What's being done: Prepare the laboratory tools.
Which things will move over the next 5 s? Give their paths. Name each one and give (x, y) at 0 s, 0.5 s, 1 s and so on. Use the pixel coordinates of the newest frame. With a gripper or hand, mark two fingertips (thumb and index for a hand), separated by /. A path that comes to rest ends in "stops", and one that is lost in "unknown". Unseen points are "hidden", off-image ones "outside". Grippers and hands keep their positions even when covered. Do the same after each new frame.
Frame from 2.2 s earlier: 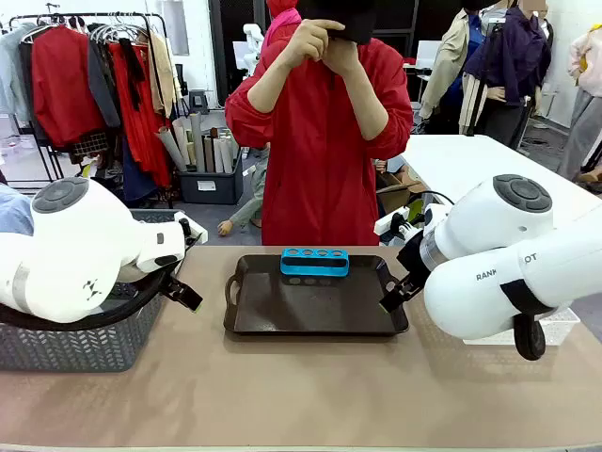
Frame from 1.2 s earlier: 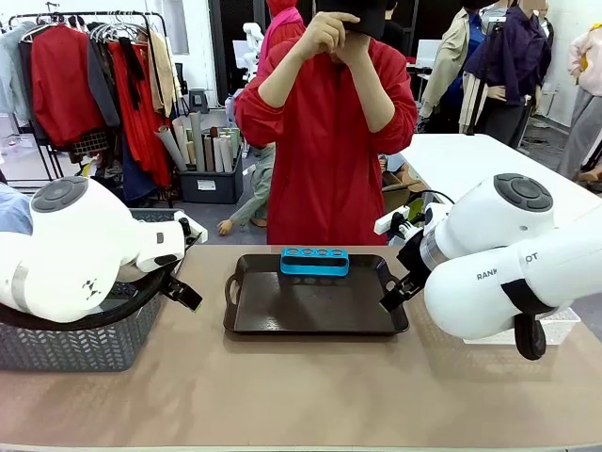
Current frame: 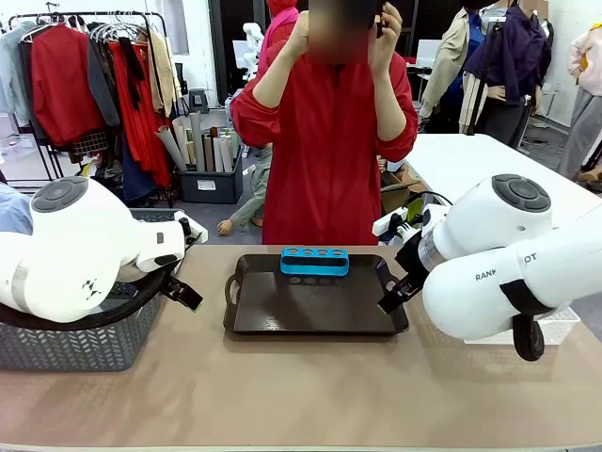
hand on the left: (315, 30)/(316, 12) (307, 35)/(307, 18) (294, 101)/(296, 93) (280, 195)/(287, 202) outside outside outside outside outside outside outside
hand on the right: (378, 30)/(386, 4) (370, 32)/(373, 6) (374, 105)/(377, 94) (388, 211)/(394, 225) outside outside outside outside outside outside outside
robot's left gripper: (199, 310)/(169, 291) (207, 293)/(180, 270) (203, 266)/(182, 238) (196, 262)/(176, 235) (197, 262)/(177, 235) (195, 280)/(182, 254) (186, 236)/(177, 217) (169, 206)/(161, 188) (166, 180)/(156, 161) (168, 175)/(157, 155) (164, 169)/(153, 150)
robot's right gripper: (408, 292)/(379, 313) (388, 298)/(359, 315) (391, 266)/(363, 279) (395, 258)/(367, 271) (395, 258)/(367, 272) (388, 258)/(360, 270) (382, 219)/(357, 224) (410, 173)/(390, 176) (425, 143)/(404, 148) (428, 140)/(407, 146) (428, 136)/(407, 141)

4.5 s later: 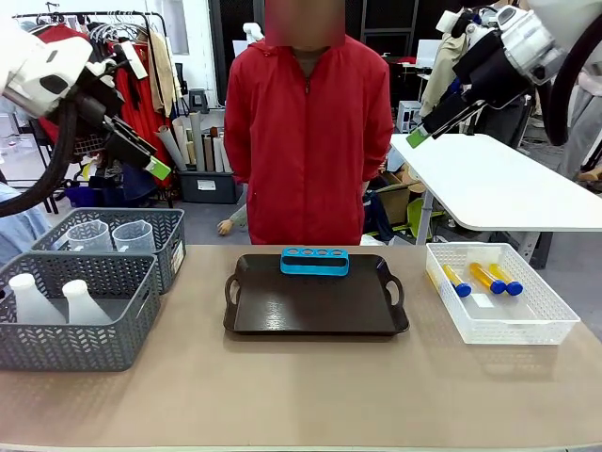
blue-capped test tube of orange liquid: (505, 280) (505, 280) (505, 280) (505, 280) (505, 280) (505, 280) (502, 274) (465, 234) (382, 144) (325, 73) (316, 25)
blue-capped test tube of orange liquid: (487, 278) (487, 278) (487, 278) (487, 278) (487, 278) (487, 278) (477, 278) (471, 279) stops
hand on the right: outside outside outside (372, 250)/(377, 264) (427, 251)/(436, 258) (483, 251)/(496, 253) (491, 264)/(509, 266) (464, 234)/(481, 229) (386, 141)/(392, 123) (324, 67)/(327, 43) (317, 12)/(321, 6)
robot's left gripper: (168, 175)/(157, 155) (164, 169)/(153, 150) (156, 149)/(145, 130) (152, 131)/(140, 113) (154, 131)/(141, 113) (153, 131)/(141, 113) (153, 132)/(141, 114) (144, 153)/(135, 132) (118, 185)/(105, 163) (98, 212)/(78, 192) (100, 211)/(81, 192)
robot's right gripper: (428, 140)/(407, 146) (428, 136)/(407, 141) (438, 123)/(418, 126) (452, 119)/(435, 122) stops

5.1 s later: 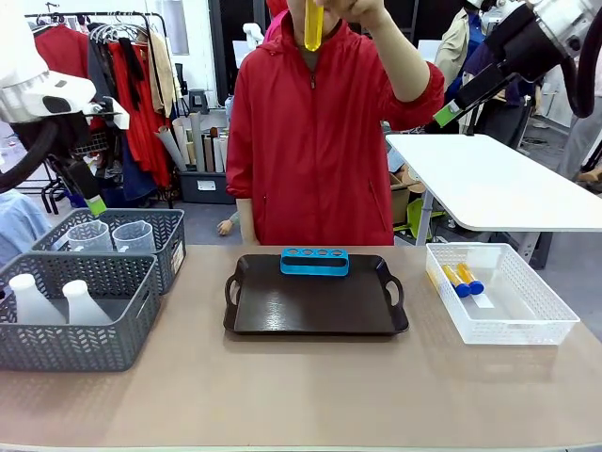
blue-capped test tube of orange liquid: (314, 16) (314, 8) (318, 63) (327, 138) (337, 218) (338, 243) (338, 251) stops
blue-capped test tube of orange liquid: (470, 279) (470, 279) (470, 279) (470, 279) (470, 279) (470, 279) (470, 279) (470, 279) (470, 280) (474, 275) (444, 224)
translucent white conical flask: (88, 311) (88, 311) (88, 311) (88, 311) (88, 311) (88, 311) (85, 291) (77, 239) (68, 187) (71, 171) (74, 168)
hand on the left: (258, 256)/(254, 268) (258, 256)/(254, 268) (259, 256)/(255, 268) (261, 255)/(257, 267) (265, 254)/(260, 267) (271, 252)/(266, 266) (275, 251)/(270, 264) (272, 250)/(267, 264) (270, 250)/(265, 263) (265, 250)/(261, 263) (263, 250)/(258, 263)
hand on the right: (316, 2)/(320, 0) (320, 0)/(321, 0) (320, 58)/(322, 42) (328, 134)/(331, 113) (341, 217)/(342, 199) (344, 241)/(336, 226) (366, 251)/(355, 243) (414, 265)/(416, 262) (463, 278)/(477, 281) (471, 274)/(490, 278) (439, 210)/(455, 214)
robot's left gripper: (100, 213)/(81, 193) (86, 255)/(54, 237) (80, 291)/(40, 274) (89, 303)/(50, 289) (97, 301)/(57, 290) (89, 300)/(64, 294) (85, 298)/(66, 293) (60, 243)/(41, 237) (51, 159)/(35, 150) (60, 142)/(43, 134) (60, 143)/(45, 135)

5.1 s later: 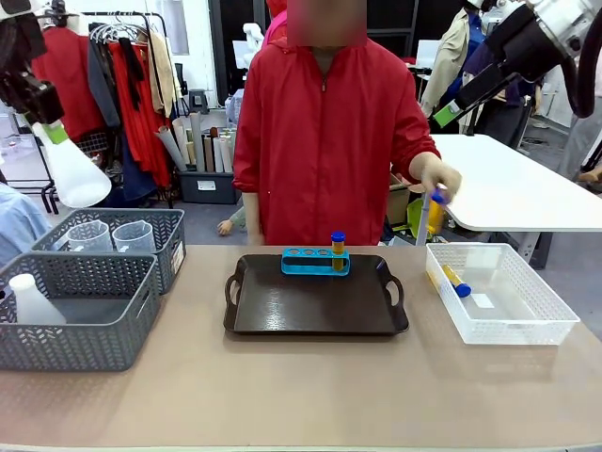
blue-capped test tube of orange liquid: (436, 211) (333, 105) (321, 41) (319, 3) hidden hidden (318, 71) (319, 131) (320, 206) (323, 250) (323, 251)
translucent white conical flask: (75, 168) (99, 119) (149, 87) (191, 93) (198, 98) (201, 101) (277, 141) (292, 155) (293, 162) (295, 167) (309, 186)
hand on the right: (431, 195)/(446, 199) (327, 91)/(333, 73) (315, 24)/(317, 5) (323, 0)/(325, 0) outside outside (319, 54)/(318, 36) (321, 118)/(319, 104) (324, 198)/(320, 188) (326, 242)/(321, 235) (348, 227)/(349, 228)
robot's left gripper: (62, 138)/(46, 130) (84, 88)/(70, 78) (136, 54)/(125, 45) (184, 65)/(174, 55) (190, 68)/(180, 58) (198, 73)/(189, 63) (273, 111)/(267, 101) (315, 150)/(311, 141) (294, 139)/(290, 131) stops

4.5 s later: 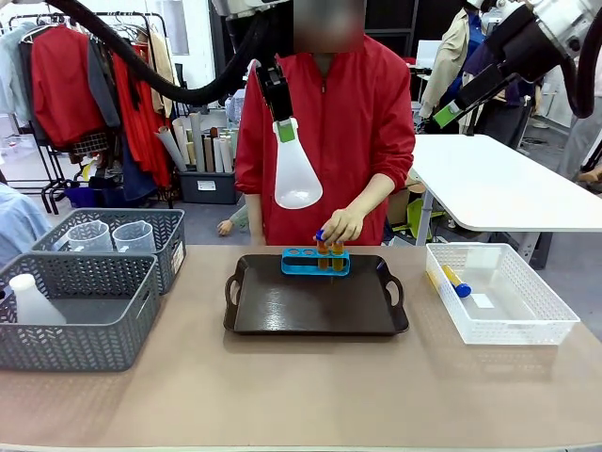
blue-capped test tube of orange liquid: (456, 281) (456, 281) (456, 281) (456, 281) (458, 281) (456, 269) (424, 213) (393, 156) (365, 98) (337, 39) (319, 1)
translucent white conical flask: (295, 167) (309, 186) (323, 204) (335, 227) (345, 250) (351, 259) (349, 266) (348, 274) (347, 278) (345, 282) (344, 283)
hand on the right: (326, 242)/(321, 235) (348, 227)/(349, 228) (369, 213)/(377, 220) (426, 241)/(438, 247) (459, 279)/(477, 286) (453, 274)/(472, 276) (425, 212)/(436, 207) (397, 150)/(399, 137) (369, 92)/(370, 82) (342, 34)/(343, 31) outside
robot's left gripper: (292, 141)/(288, 132) (293, 144)/(290, 135) (323, 180)/(322, 170) (342, 205)/(341, 195) (353, 232)/(351, 222) (358, 239)/(356, 230) (356, 249)/(355, 239) (356, 259)/(354, 249) (353, 268)/(351, 258) (353, 269)/(349, 252) (350, 256)/(343, 235)

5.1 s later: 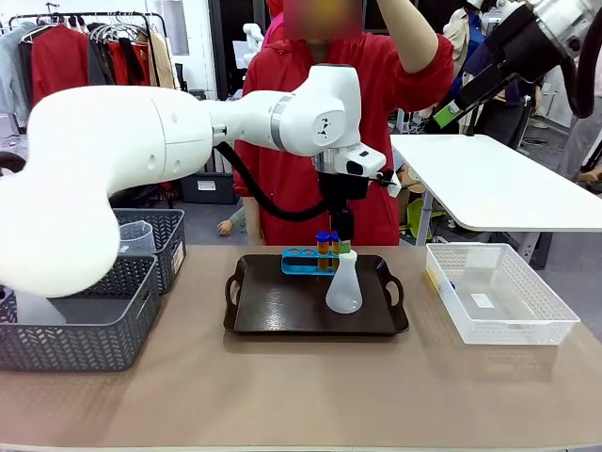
blue-capped test tube of orange liquid: (319, 0) (320, 0) (320, 0) (322, 45) (323, 120) (312, 203) (309, 244) (309, 250) stops
hand on the left: (263, 254)/(259, 267) (263, 254)/(259, 267) (263, 254)/(259, 267) (265, 254)/(260, 267) (268, 253)/(263, 266) (272, 251)/(267, 264) (275, 250)/(270, 263) (275, 250)/(270, 263) (274, 251)/(270, 264) (272, 251)/(268, 264) (266, 251)/(261, 264)
hand on the right: outside outside outside outside (325, 121)/(314, 115) (315, 194)/(303, 189) (314, 237)/(304, 234) (354, 251)/(352, 252) (403, 261)/(410, 267) (444, 270)/(459, 279) (448, 275)/(465, 280)
robot's left gripper: (349, 255)/(342, 234) (346, 255)/(338, 234) (345, 258)/(337, 237) (306, 229)/(297, 210) (244, 199)/(225, 184) (168, 207)/(135, 200) (154, 219)/(118, 214) (154, 217)/(119, 212) (132, 216)/(92, 216) (103, 222)/(61, 225) (103, 233)/(62, 236)

